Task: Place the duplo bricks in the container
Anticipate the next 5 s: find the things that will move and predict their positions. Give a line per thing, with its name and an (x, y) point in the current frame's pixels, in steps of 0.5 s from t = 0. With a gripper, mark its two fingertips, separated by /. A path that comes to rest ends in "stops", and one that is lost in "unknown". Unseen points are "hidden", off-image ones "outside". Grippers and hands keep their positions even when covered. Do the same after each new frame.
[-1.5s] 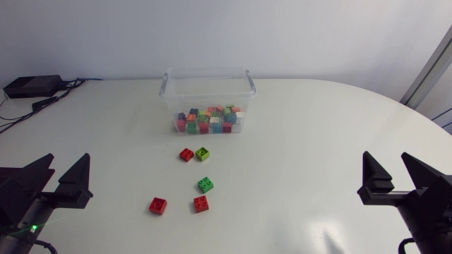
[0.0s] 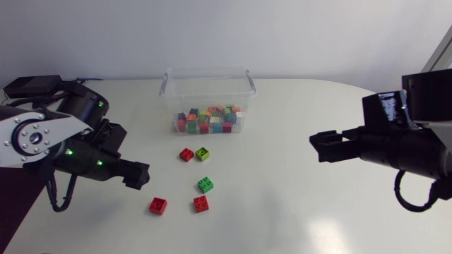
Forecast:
red duplo brick: (158, 206) (155, 199) (151, 192) (148, 186) (148, 129) (150, 91) (157, 77) (174, 72) (197, 107) (213, 114) (216, 112)
green duplo brick: (206, 185) (206, 185) (206, 185) (206, 185) (206, 185) (206, 185) (205, 183) hidden (235, 130) (235, 97) (234, 79)
robot's left gripper: (122, 176)/(150, 184) (140, 202)/(164, 212) (151, 205)/(163, 210) (144, 187)/(154, 190) (142, 124)/(152, 126) (143, 89)/(153, 89) (152, 77)/(162, 77) (174, 72)/(183, 72) (179, 69)/(197, 70) (159, 79)/(187, 88) (169, 134)/(191, 147)
robot's right gripper: (306, 143)/(341, 138) (264, 162)/(294, 151) (244, 186)/(272, 169) (219, 189)/(244, 171) (202, 198)/(225, 178) (198, 196)/(219, 178) (201, 188)/(210, 181) (210, 163)/(219, 158) (228, 139)/(237, 134) (232, 98)/(242, 95) (229, 79)/(239, 76)

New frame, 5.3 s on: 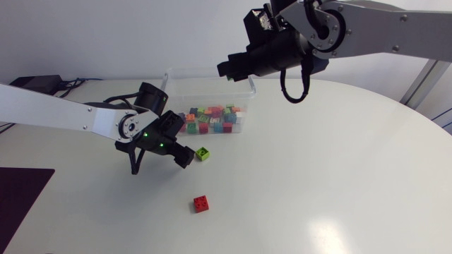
green duplo brick: (232, 75) (228, 73) hidden hidden hidden (202, 120) (195, 121) (191, 122) hidden hidden hidden
red duplo brick: hidden hidden hidden (184, 150) (183, 120) (184, 94) (189, 83) (191, 86) (186, 110) (184, 124) (184, 124)
robot's left gripper: (175, 149)/(193, 162) (179, 150)/(196, 162) (186, 154)/(192, 158) (183, 150)/(189, 155) (177, 123)/(184, 128) (182, 80)/(190, 82) (189, 68)/(197, 70) (184, 69)/(205, 71) (164, 88)/(187, 97) (156, 131)/(173, 151) (162, 166)/(172, 191)
robot's right gripper: (227, 76)/(237, 74) (223, 74)/(233, 72) (221, 73)/(230, 71) (219, 72)/(228, 70) (219, 72)/(229, 70) (221, 77)/(246, 73) (213, 125)/(238, 114) (202, 157)/(224, 141) (193, 159)/(213, 144) (193, 166)/(209, 152) (197, 161)/(203, 156)

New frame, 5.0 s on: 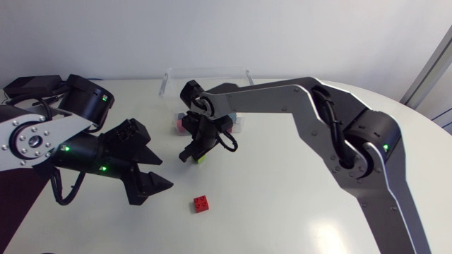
red duplo brick: hidden hidden (216, 112) (216, 112) (216, 112) (214, 110) (210, 105) stops
lime duplo brick: (200, 157) (209, 123) (218, 89) (224, 75) hidden hidden (220, 114) stops
red duplo brick: (201, 204) (201, 204) (201, 204) (201, 202) (194, 180) (188, 132) (185, 74) (197, 64) (199, 88) (198, 115) (198, 116)
robot's left gripper: (162, 166)/(172, 191) (183, 197)/(190, 224) (195, 197)/(201, 222) (201, 202)/(204, 211) (192, 181)/(196, 190) (185, 132)/(191, 138) (184, 76)/(192, 79) (195, 64)/(203, 66) (194, 60)/(211, 65) (166, 59)/(192, 66) (104, 61)/(137, 69)
robot's right gripper: (197, 161)/(203, 156) (211, 134)/(218, 129) (220, 91)/(229, 88) (222, 72)/(230, 70) (220, 74)/(228, 73) (214, 83)/(228, 80) (218, 76)/(243, 72) (246, 83)/(273, 78) (265, 91)/(293, 86) (297, 88)/(329, 81) (334, 97)/(373, 88)

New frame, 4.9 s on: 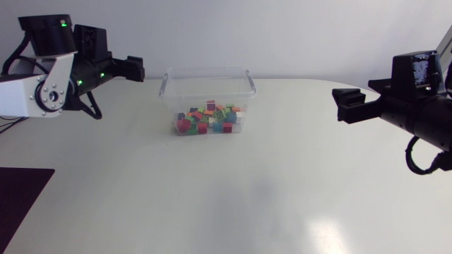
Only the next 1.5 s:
robot's left gripper: (113, 57)/(145, 64) (68, 81)/(107, 89) (51, 112)/(94, 122) (50, 136)/(92, 142)
robot's right gripper: (328, 95)/(366, 87) (357, 105)/(403, 97) (375, 128)/(426, 120) (362, 148)/(407, 143)

